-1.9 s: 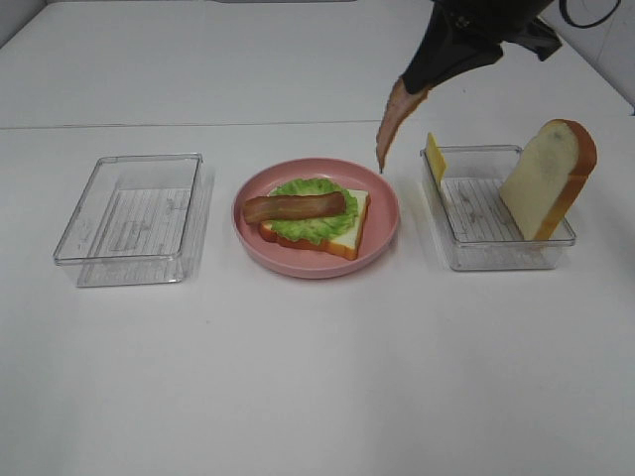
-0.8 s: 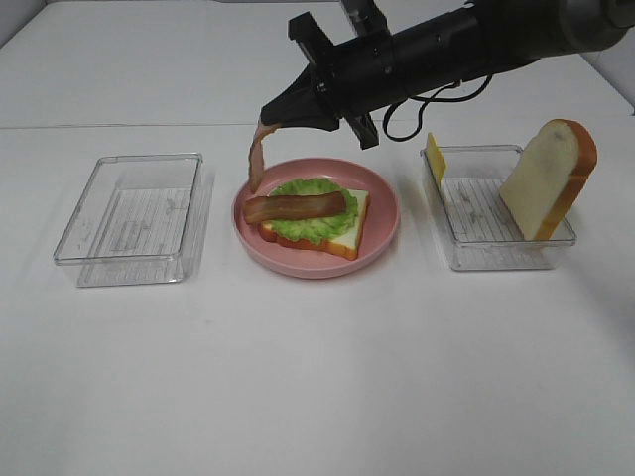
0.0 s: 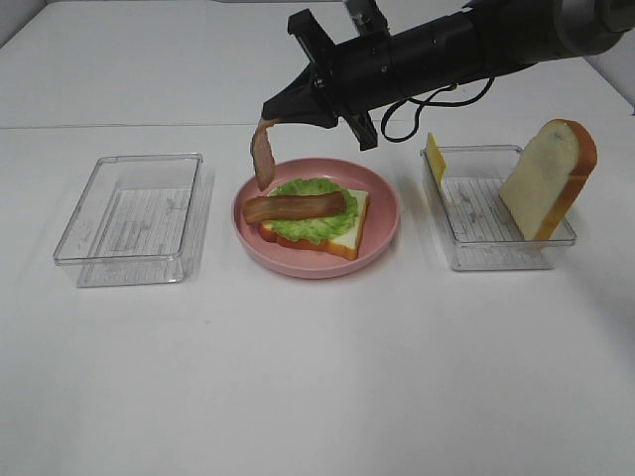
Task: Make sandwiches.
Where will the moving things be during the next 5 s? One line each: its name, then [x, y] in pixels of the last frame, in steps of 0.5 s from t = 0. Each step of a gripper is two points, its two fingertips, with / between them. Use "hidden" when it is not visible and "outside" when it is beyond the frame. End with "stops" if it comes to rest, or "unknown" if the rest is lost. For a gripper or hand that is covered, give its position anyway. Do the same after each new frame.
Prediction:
bacon strip: [263, 153] [264, 172] [281, 184] [302, 196] [324, 207] stops
yellow cheese slice: [436, 165] [436, 165] [436, 165] [436, 165] [436, 165] [436, 165] [436, 165] [436, 165] [436, 165] [436, 152] [433, 90]
black robot gripper: [262, 114]/[267, 121] [273, 144]/[278, 151] [288, 155]/[304, 163] [303, 162]/[334, 171] [319, 169]/[364, 179] [369, 133]/[422, 132] [403, 145]/[458, 138] [412, 167]/[461, 160] [417, 174]/[447, 168] [429, 157]/[436, 152] [432, 87]/[439, 82]

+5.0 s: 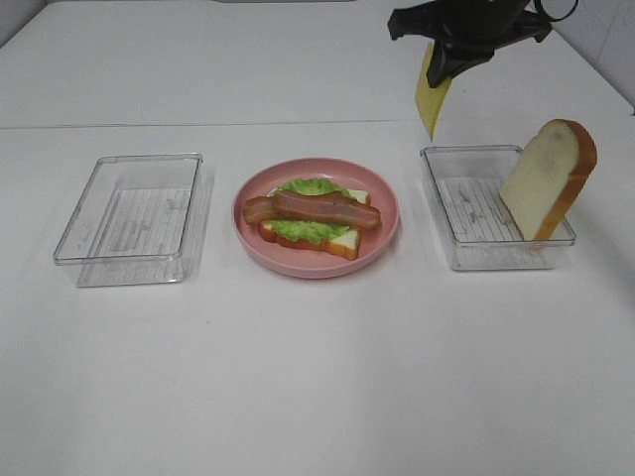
yellow cheese slice: [433, 90] [338, 115] [294, 152] [297, 176] [313, 188] [322, 197] stops
black robot gripper: [432, 87]/[439, 82] [340, 107]/[346, 104] [294, 145]/[299, 142] [304, 172]/[310, 170] [311, 180]/[339, 184] [315, 173]/[366, 183] [362, 121]/[419, 123] [487, 92]/[554, 91] [524, 105]/[588, 114] [544, 129]/[602, 140] [546, 153]/[589, 154]

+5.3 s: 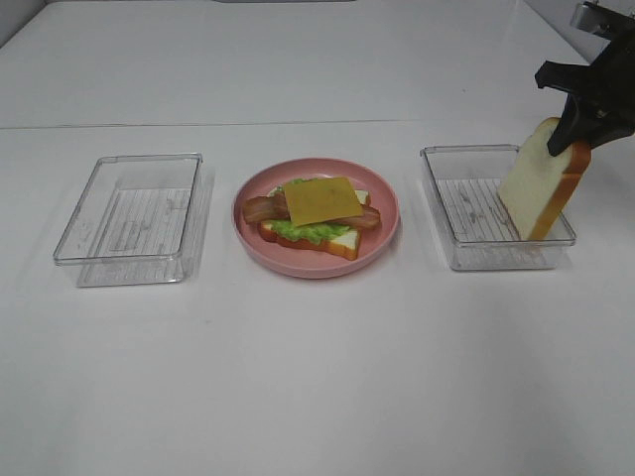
white bread slice: [545, 178] [480, 107] [371, 118] [312, 154] [309, 173] [312, 184] [316, 190] stops
black robot gripper: [553, 155]/[579, 152] [499, 81]/[525, 83] [394, 92]/[417, 101] [334, 131]/[353, 143] [331, 153]/[351, 166] [330, 159]/[362, 185] [332, 167]/[373, 205] [394, 180]/[451, 199] [508, 245]/[560, 248] [613, 355]/[633, 357] outside

